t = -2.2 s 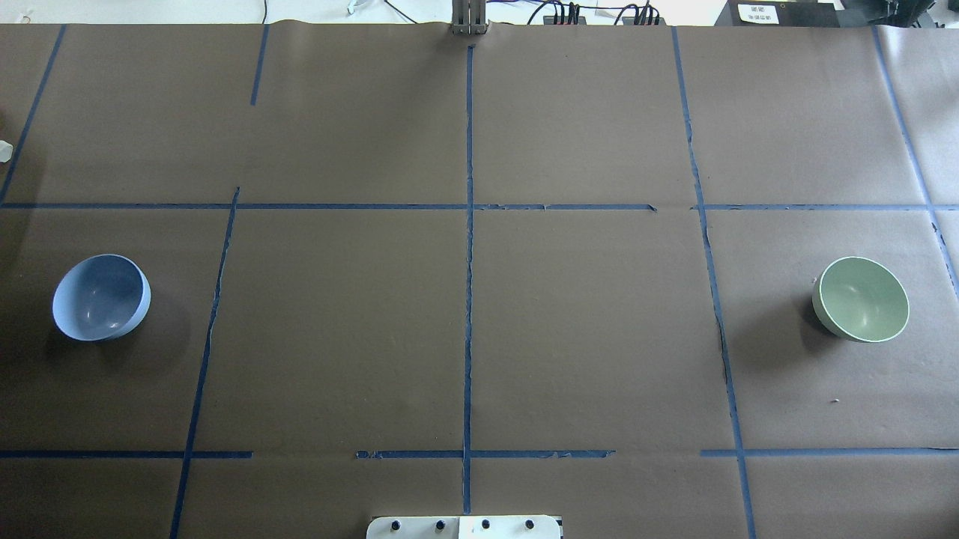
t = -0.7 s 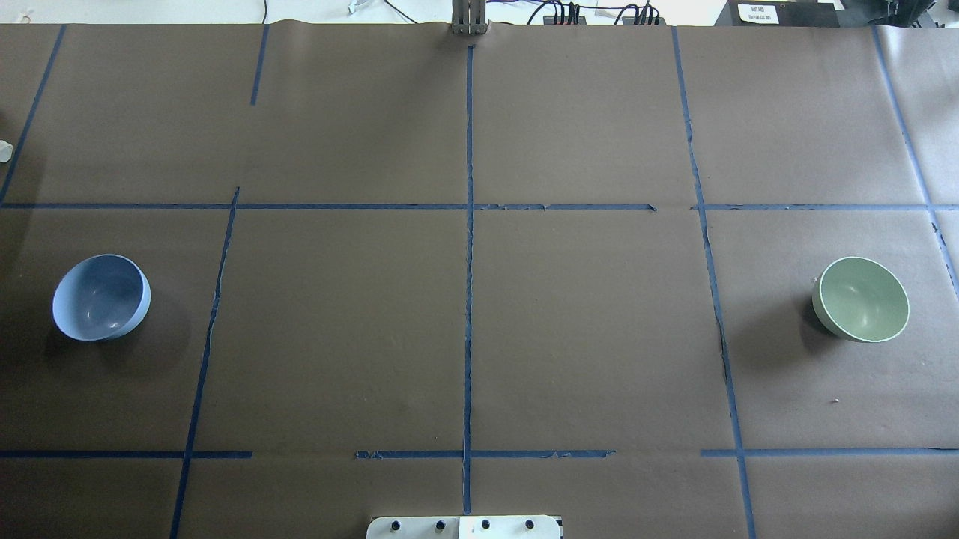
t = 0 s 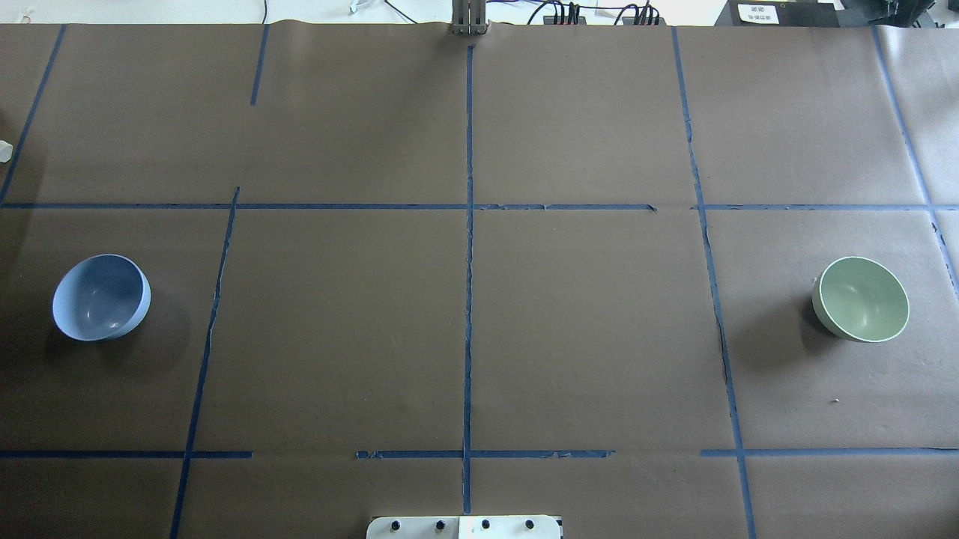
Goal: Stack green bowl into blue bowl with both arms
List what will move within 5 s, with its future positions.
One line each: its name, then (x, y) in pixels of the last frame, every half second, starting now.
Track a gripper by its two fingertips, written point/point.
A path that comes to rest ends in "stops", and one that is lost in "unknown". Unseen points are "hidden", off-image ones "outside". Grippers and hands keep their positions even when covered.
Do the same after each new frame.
blue bowl: (102, 298) (102, 298) (102, 298) (102, 298) (152, 273) (261, 251) (390, 270) (463, 301) stops
robot's left gripper: outside outside outside/(21, 271) (36, 293)/(88, 292) (93, 286)/(104, 286) (247, 257)/(250, 257) (394, 296)/(397, 295) (420, 309)/(423, 309) (421, 314)/(424, 314) (409, 308)/(432, 305) (311, 279)/(371, 272)
robot's right gripper: outside outside outside outside outside outside outside outside outside outside (936, 295)/outside

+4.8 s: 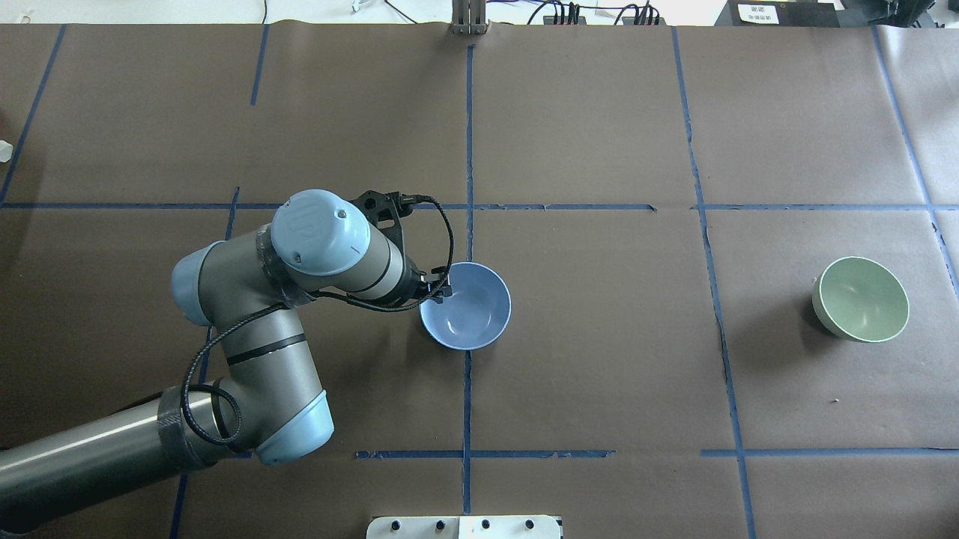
green bowl: (860, 299) (860, 299) (860, 299) (858, 300) (833, 293) (738, 260) (582, 244) (506, 259) (472, 278) (460, 290) (463, 300)
robot's left gripper: (371, 293)/(420, 285) (248, 279)/(313, 276) (222, 283)/(289, 281) (222, 283)/(289, 281) (222, 283)/(289, 281) (218, 278)/(286, 275) (175, 252)/(245, 244) (136, 251)/(204, 239) stops
robot's right gripper: outside (907, 297)/(957, 295) (856, 289)/(904, 291) (824, 282)/(866, 288) (830, 287)/(839, 288) (771, 268)/(773, 268) (599, 261)/(601, 261) (494, 287)/(497, 289) (488, 301)/(491, 302) (492, 308)/(494, 309) (484, 306)/(514, 318)

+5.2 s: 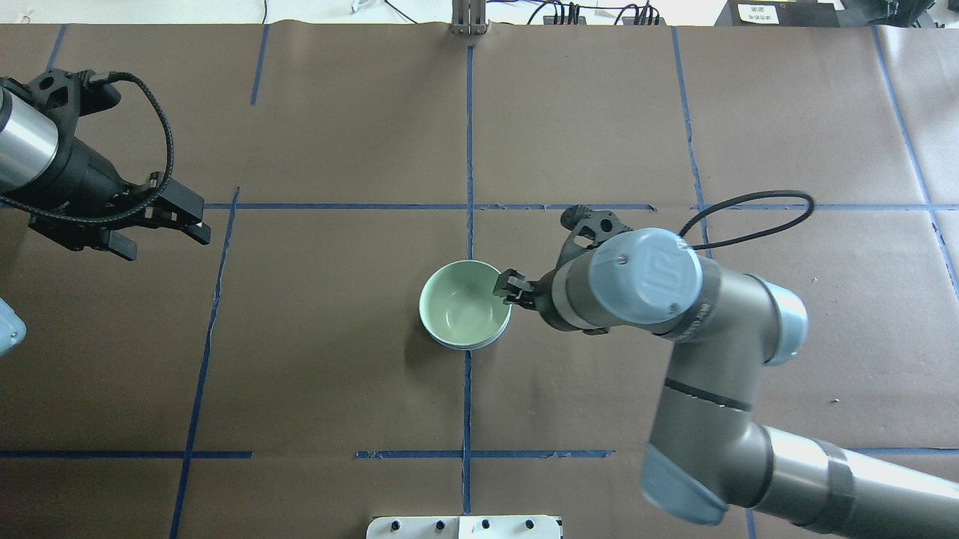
robot's left gripper: (135, 253)/(203, 239) (53, 253)/(120, 255) outside outside outside outside outside outside outside outside outside
robot's right gripper: (503, 300)/(545, 317) (683, 254)/(739, 275) (905, 251)/outside outside outside outside outside outside outside stops

